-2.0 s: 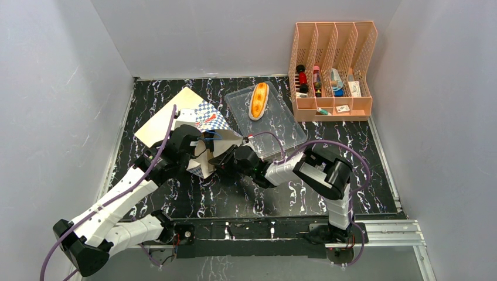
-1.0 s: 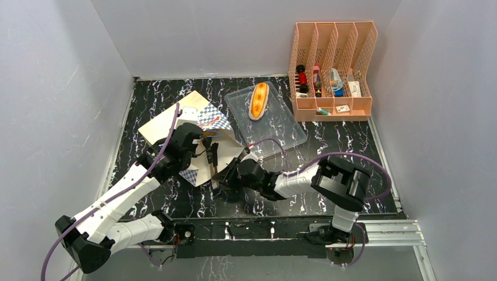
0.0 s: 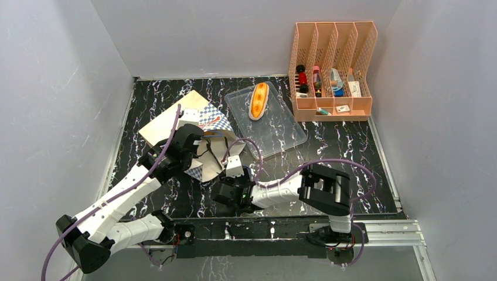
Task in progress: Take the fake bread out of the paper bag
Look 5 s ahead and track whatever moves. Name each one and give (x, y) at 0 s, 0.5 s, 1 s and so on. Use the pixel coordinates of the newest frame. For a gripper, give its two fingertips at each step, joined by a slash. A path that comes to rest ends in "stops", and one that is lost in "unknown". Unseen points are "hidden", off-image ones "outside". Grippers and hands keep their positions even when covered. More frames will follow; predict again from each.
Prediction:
robot's right gripper: (230, 183)/(241, 180) (227, 183)/(248, 177) (224, 177)/(245, 172) (222, 173)/(243, 166) (218, 173)/(238, 165) (218, 174)/(237, 165) (218, 171)/(233, 165) (219, 170)/(228, 165) (217, 166)/(225, 163) (214, 167)/(222, 166) (210, 166)/(217, 165)

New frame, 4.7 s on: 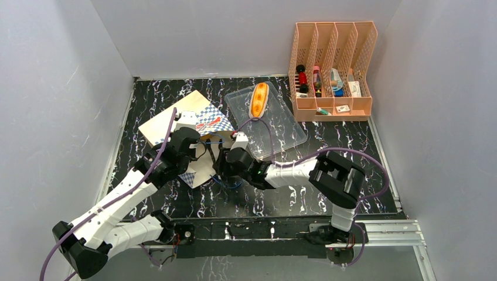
black-tipped metal tongs: (215, 158) (211, 160) (207, 162) (208, 163) (210, 162) (209, 163) (207, 168) stops
robot's right gripper: (214, 166)/(222, 165) (210, 166)/(217, 166) (205, 164)/(210, 165) (203, 158)/(206, 163) (205, 166)/(210, 171) (203, 166)/(214, 168) (213, 173)/(227, 172) (209, 179)/(224, 177) (201, 178)/(220, 174) (199, 174)/(217, 170) (202, 175)/(216, 172)

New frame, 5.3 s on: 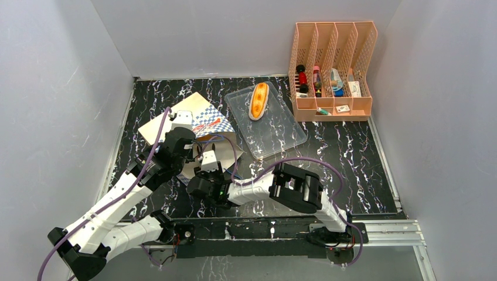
black-tipped metal tongs: (206, 169) (205, 170) (204, 171) (202, 173) (201, 174) (204, 169) (210, 165) (211, 163) (209, 161) (207, 159) (206, 157)
robot's right gripper: (204, 174)/(213, 172) (208, 176)/(214, 174) (208, 177)/(214, 176) (204, 180)/(209, 180) (199, 175)/(202, 178) (207, 170)/(210, 174) (210, 165)/(212, 169) (208, 160)/(210, 164) (206, 160)/(208, 164) (205, 161)/(208, 166) (204, 155)/(206, 160)

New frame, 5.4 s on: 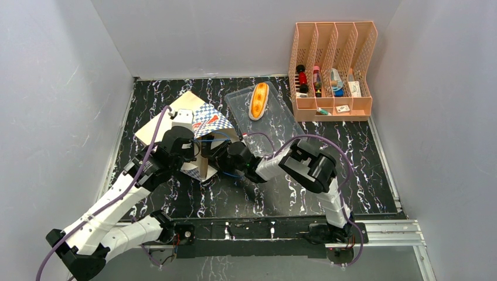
orange bagel: hidden hidden hidden (214, 145) (229, 162) (233, 163) stops
black-tipped metal tongs: (205, 155) (206, 158) (210, 164) (220, 177) (239, 204) (248, 202) (255, 197) (255, 204) (253, 195) stops
robot's left gripper: (189, 145)/(190, 145) (189, 145)/(190, 145) (187, 143)/(188, 143) (187, 142)/(188, 143) (185, 143)/(187, 143) (182, 143)/(185, 143) (177, 145)/(180, 145) (178, 145)/(182, 145) (190, 154)/(202, 155) (195, 166)/(212, 171) (193, 166)/(212, 171)
robot's right gripper: (203, 155)/(205, 160) (204, 158)/(204, 158) (210, 164)/(210, 164) (215, 176)/(215, 176) (229, 197)/(229, 197) (244, 210)/(245, 210) (257, 195)/(258, 196) (254, 208)/(257, 210) (253, 203)/(256, 206) (250, 195)/(252, 199) (250, 194)/(253, 198)

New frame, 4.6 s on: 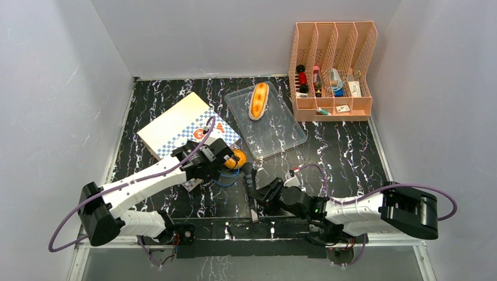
orange bagel: (235, 159) (235, 159) (235, 159) (235, 159) (235, 159) (235, 159) (235, 158) (236, 157) (238, 156) (244, 151) (255, 140)
black-tipped metal tongs: (252, 193) (251, 192) (248, 193) (246, 192) (244, 194) (242, 195) (241, 192) (241, 190) (241, 187) (245, 181) (253, 172)
robot's left gripper: (191, 165)/(210, 170) (193, 167)/(213, 173) (192, 167)/(215, 173) (193, 167)/(217, 172) (195, 168)/(218, 172) (195, 166)/(218, 170) (194, 164)/(218, 168) stops
robot's right gripper: (250, 195)/(253, 198) (250, 194)/(253, 198) (246, 196)/(249, 199) (246, 193)/(248, 197) (244, 199)/(246, 202) (242, 195)/(244, 199) (238, 195)/(239, 199) (238, 190)/(239, 195) (239, 188)/(239, 188) (245, 180)/(246, 180) (251, 171)/(251, 171)

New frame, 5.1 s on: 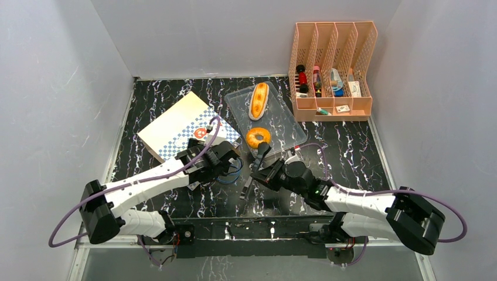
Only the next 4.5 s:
checkered paper bag: (189, 139) (189, 139) (184, 135) (180, 133) (179, 134) (179, 136) (181, 138) (184, 141) (185, 143) (186, 145)
orange bagel: (258, 138) (265, 126) (274, 124) (279, 127) (276, 115) stops
black-tipped metal tongs: (255, 170) (259, 158) (266, 153) (270, 155) (269, 140) (268, 137) (260, 146) (252, 156) (234, 179) (208, 183)
robot's left gripper: (195, 159)/(218, 164) (195, 158)/(216, 164) (195, 150)/(215, 154) (207, 148)/(207, 148) (204, 140)/(204, 140) (201, 139)/(201, 139) (199, 138)/(199, 138) (198, 137)/(198, 137) (200, 141)/(200, 141) (200, 143)/(200, 143)
robot's right gripper: (252, 175)/(252, 175) (255, 163)/(255, 163) (262, 155)/(262, 156) (265, 156)/(265, 156) (267, 152)/(268, 152) (263, 138)/(264, 140) (264, 140)/(266, 144) (265, 143)/(268, 146) (242, 171)/(245, 173) (216, 194)/(219, 194)

